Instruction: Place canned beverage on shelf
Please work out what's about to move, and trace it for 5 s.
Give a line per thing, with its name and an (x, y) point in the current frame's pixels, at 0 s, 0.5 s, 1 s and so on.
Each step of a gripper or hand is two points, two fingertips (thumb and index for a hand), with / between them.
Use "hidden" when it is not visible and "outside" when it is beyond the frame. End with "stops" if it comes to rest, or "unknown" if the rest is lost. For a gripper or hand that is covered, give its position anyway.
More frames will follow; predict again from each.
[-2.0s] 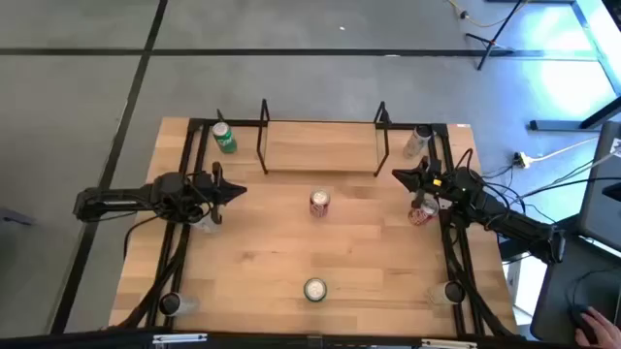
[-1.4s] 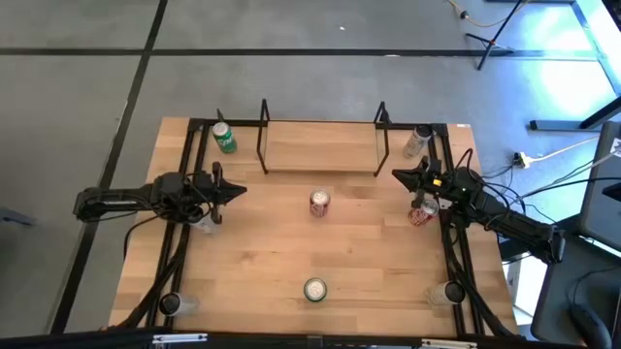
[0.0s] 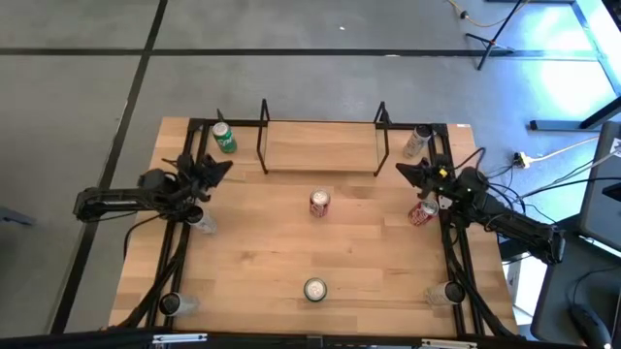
red soda can: (319, 204) (319, 204) (319, 204) (319, 204) (319, 204) (319, 204) (329, 184) (339, 165) (347, 150) (354, 142) (360, 136)
robot's right gripper: (397, 165)/(397, 165) (388, 144)/(388, 144) (342, 134)/(342, 133) (322, 163)/(327, 146) (314, 200)/(319, 180) (313, 206)/(319, 187) (315, 207)/(320, 191) (328, 184)/(333, 170) (357, 133)/(364, 121) stops

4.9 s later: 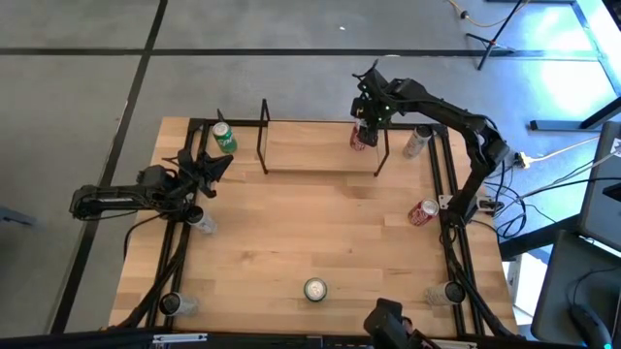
red soda can: (423, 212) (423, 212) (423, 212) (423, 212) (423, 212) (424, 214) (377, 189) (348, 158) (356, 154) (360, 153) (365, 154)
robot's right gripper: (359, 134)/(362, 122) (363, 139)/(371, 120) (390, 170)/(403, 153) (410, 199)/(425, 184) (421, 213)/(437, 198) (421, 219)/(434, 206) (383, 190)/(389, 178) (358, 164)/(360, 148) (362, 160)/(364, 144) (365, 155)/(368, 140) (370, 157)/(373, 142)

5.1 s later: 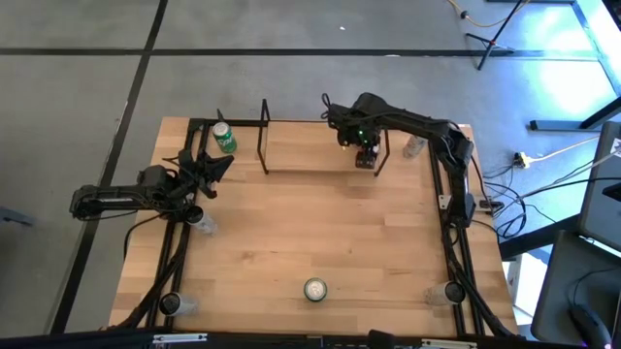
green soda can: (315, 290) (315, 290) (315, 290) (315, 290) (315, 290) hidden hidden hidden (327, 154) (330, 142) (332, 132)
robot's left gripper: (233, 157)/(233, 157) (233, 157)/(233, 157) (241, 163)/(240, 167) (274, 202)/(271, 211) (276, 264)/(271, 274) (269, 283)/(265, 294) (270, 281)/(266, 291) (273, 235)/(270, 246) (265, 160)/(269, 171) (267, 152)/(270, 162) (266, 150)/(270, 160)
robot's right gripper: (370, 157)/(372, 142) (367, 163)/(372, 143) (347, 190)/(349, 166) (340, 243)/(337, 216) (324, 292)/(323, 262) (311, 304)/(311, 277) (312, 299)/(313, 276) (316, 245)/(316, 224) (325, 161)/(330, 144) (329, 137)/(332, 121) (331, 136)/(333, 122)

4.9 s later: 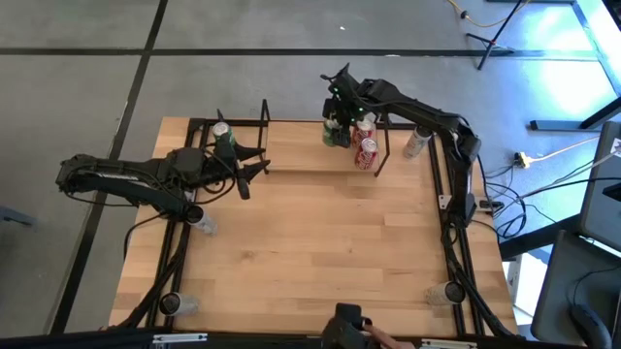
hand on the right: (367, 343)/(364, 327) (368, 338)/(365, 319) (370, 335)/(366, 312) (373, 339)/(372, 321) (376, 346)/(380, 334) outside outside outside outside outside outside
robot's left gripper: (266, 150)/(270, 160) (266, 150)/(270, 160) (266, 150)/(270, 160) (264, 147)/(269, 156) (260, 139)/(266, 149) (236, 121)/(249, 128) (236, 117)/(252, 123) (246, 117)/(261, 128) (220, 113)/(242, 118) (212, 121)/(234, 125) (213, 126)/(235, 131)
robot's right gripper: (330, 136)/(333, 121) (332, 138)/(334, 124) (334, 139)/(336, 124) (335, 141)/(337, 124) (336, 129)/(340, 110) (334, 134)/(337, 112) (335, 143)/(334, 121) (336, 140)/(337, 119) stops

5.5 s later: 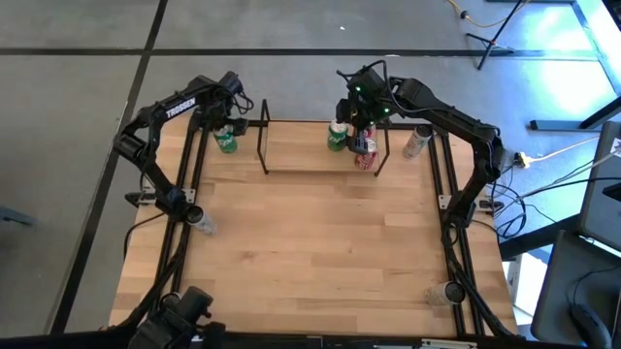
green soda can: (224, 138) (234, 129) (244, 120) (260, 118) (306, 143) (323, 153) (329, 155) (328, 153) (328, 153) (330, 155) (337, 156)
robot's left gripper: (216, 132)/(236, 137) (220, 136)/(233, 140) (218, 125)/(232, 132) (249, 105)/(263, 112) (293, 130)/(301, 144) (311, 142)/(316, 157) (315, 140)/(320, 155) (319, 135)/(325, 150) (324, 134)/(330, 149) (324, 140)/(330, 155) (337, 141)/(342, 156)
robot's right gripper: (337, 144)/(338, 123) (340, 146)/(340, 126) (354, 154)/(352, 134) (367, 158)/(365, 137) (366, 164)/(358, 144) (352, 163)/(347, 148) (345, 156)/(345, 154) (343, 155)/(343, 155) (342, 156)/(342, 156) (371, 136)/(371, 135) (375, 137)/(375, 137)

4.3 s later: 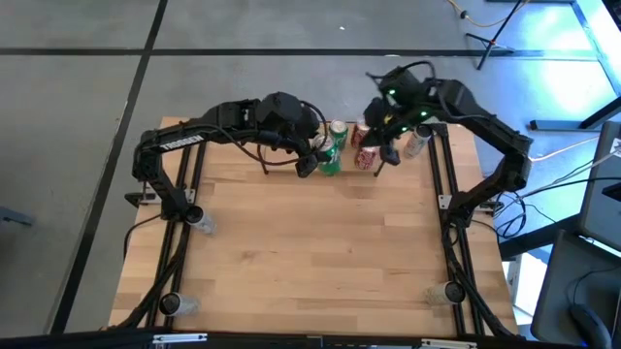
robot's left gripper: (322, 137)/(328, 153) (329, 140)/(335, 155) (339, 143)/(344, 157) (338, 137)/(342, 151) (339, 138)/(343, 152) (339, 133)/(344, 152) (345, 125)/(354, 145) (330, 145)/(338, 167) (283, 171)/(290, 197) (224, 195)/(234, 216) (207, 198)/(216, 219)
robot's right gripper: (360, 146)/(360, 146) (376, 136)/(376, 136) (376, 138)/(376, 137) (376, 138)/(376, 137) (376, 138)/(376, 137) (376, 138)/(376, 137) (376, 136)/(376, 136) (368, 131)/(368, 130) (335, 157)/(336, 139) (313, 205)/(313, 182) (315, 220)/(316, 197)

